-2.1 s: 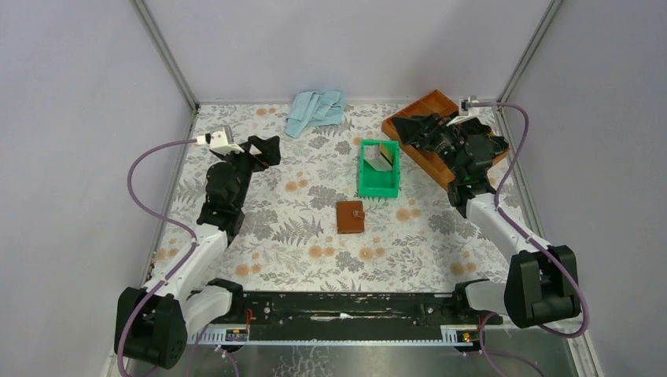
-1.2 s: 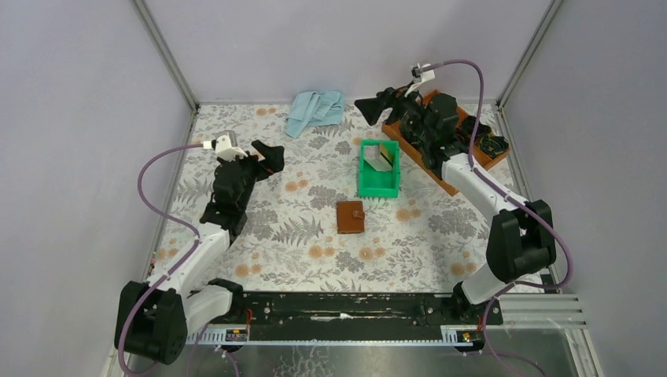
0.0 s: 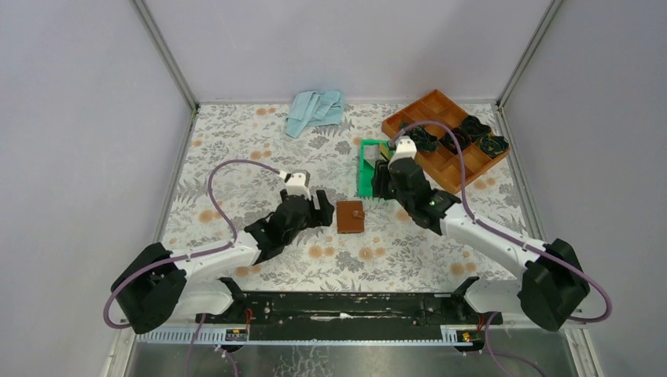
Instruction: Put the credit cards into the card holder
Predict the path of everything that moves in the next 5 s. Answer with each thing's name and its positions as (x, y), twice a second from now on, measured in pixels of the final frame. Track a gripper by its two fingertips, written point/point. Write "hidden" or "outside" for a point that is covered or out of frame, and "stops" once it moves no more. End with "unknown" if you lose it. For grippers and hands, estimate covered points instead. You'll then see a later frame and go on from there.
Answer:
robot's left gripper: (310, 205)/(332, 206) (321, 221)/(338, 223) stops
robot's right gripper: (372, 181)/(386, 180) (364, 224)/(375, 223) (357, 219)/(362, 218) (352, 217)/(356, 216) (349, 217)/(352, 216) (353, 213)/(356, 212) (361, 212)/(365, 211) (370, 212)/(374, 211) (372, 215)/(376, 215) (368, 214)/(372, 214) (359, 218)/(363, 218)

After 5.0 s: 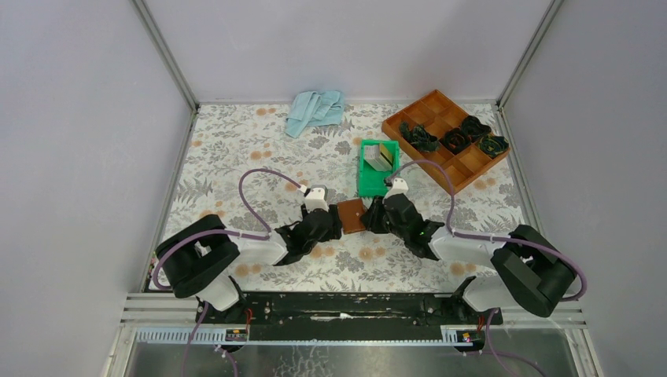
robot's right gripper: (361, 217)/(365, 218) (353, 213)/(357, 213) (360, 207)/(365, 207) (367, 209)/(371, 209) (361, 211)/(366, 211) (361, 212)/(367, 213) (361, 210)/(366, 210) (359, 209)/(365, 210) (355, 208)/(359, 209) (352, 210)/(356, 210) (339, 209)/(346, 209)

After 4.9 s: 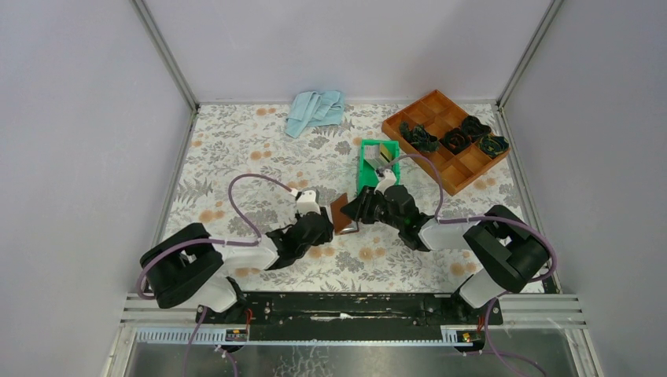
brown leather card holder: (344, 213) (335, 214) (329, 215) (325, 214) (324, 213) (323, 214) (320, 217) (318, 217) (315, 216) stops
robot's left gripper: (323, 225)/(332, 224) (314, 229)/(323, 228) (304, 231)/(319, 230) (306, 237)/(324, 237) (307, 231)/(327, 229) (305, 226)/(320, 224) (301, 227)/(313, 225) (304, 228)/(314, 225) (304, 228)/(311, 225) (299, 230)/(306, 226) (297, 231)/(305, 227)
robot's right gripper: (341, 209)/(347, 209) (328, 209)/(335, 208) (322, 209)/(329, 209) (318, 207)/(323, 206) (315, 208)/(321, 207) (315, 210)/(320, 209) (314, 209)/(323, 208) (319, 209)/(330, 207) (331, 217)/(337, 216) (328, 226)/(329, 226) (330, 220)/(331, 220)

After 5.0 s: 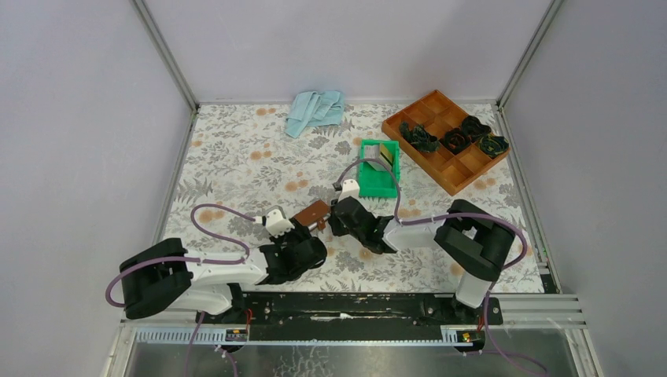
robot's left gripper: (297, 231)/(305, 227) (300, 229)/(308, 225) (297, 231)/(307, 226) (291, 230)/(304, 223) (287, 227)/(301, 218) (288, 229)/(305, 218) stops
robot's right gripper: (330, 220)/(331, 219) (320, 216)/(321, 216) (313, 221)/(315, 220) (308, 227)/(310, 226) (309, 234)/(311, 233) stops

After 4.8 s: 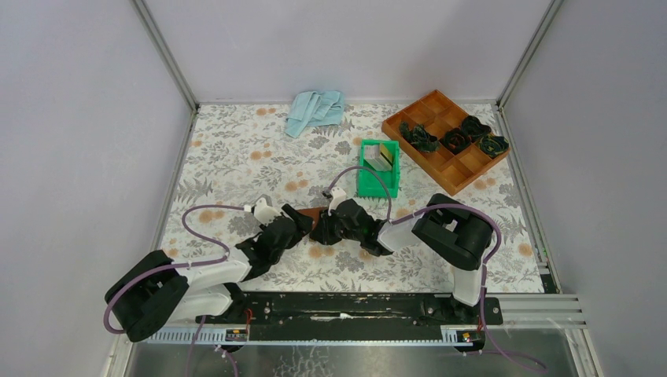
brown leather card holder: (312, 220) (312, 220) (313, 221) (316, 221) (322, 221) (326, 221) (331, 222) (334, 223) (334, 221) (330, 220) (325, 220)
robot's left gripper: (297, 227)/(310, 217) (297, 227)/(310, 217) (298, 222)/(311, 212) (300, 222)/(312, 212) (305, 220)/(313, 212) (311, 213)/(311, 213) (308, 214)/(313, 211) (311, 215)/(317, 213) (315, 218)/(320, 217) (312, 222)/(316, 221) (324, 235)/(328, 234)
robot's right gripper: (311, 235)/(313, 234) (311, 235)/(313, 234) (312, 235)/(314, 234) (313, 236)/(315, 235) (314, 237)/(316, 236) (318, 238)/(319, 238) (330, 240)/(338, 236) (350, 232)/(358, 229) (357, 223)/(363, 221) (342, 208)/(347, 207) (324, 202)/(329, 200)

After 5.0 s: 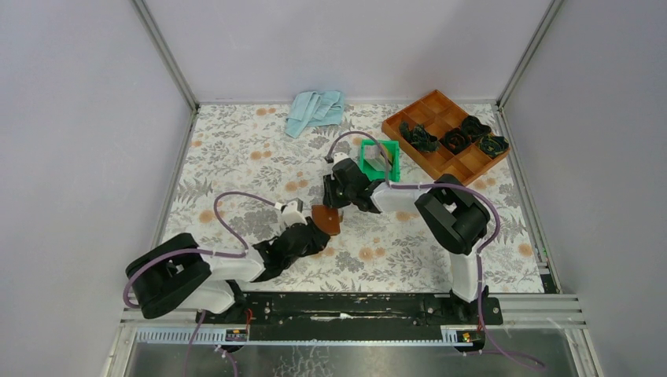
robot's left gripper: (324, 235)/(328, 234) (320, 223)/(329, 220) (308, 220)/(322, 215) (300, 223)/(314, 218) (300, 225)/(313, 220) (303, 223)/(316, 219) (303, 223)/(316, 218) (304, 222)/(317, 218) (301, 220)/(316, 216) (323, 217)/(341, 219) (323, 223)/(341, 228)
robot's right gripper: (324, 202)/(329, 200) (322, 187)/(334, 183) (339, 205)/(351, 203) (331, 222)/(340, 221) (318, 213)/(323, 212) (328, 216)/(333, 215) (337, 215)/(342, 214) (343, 218)/(348, 218) stops

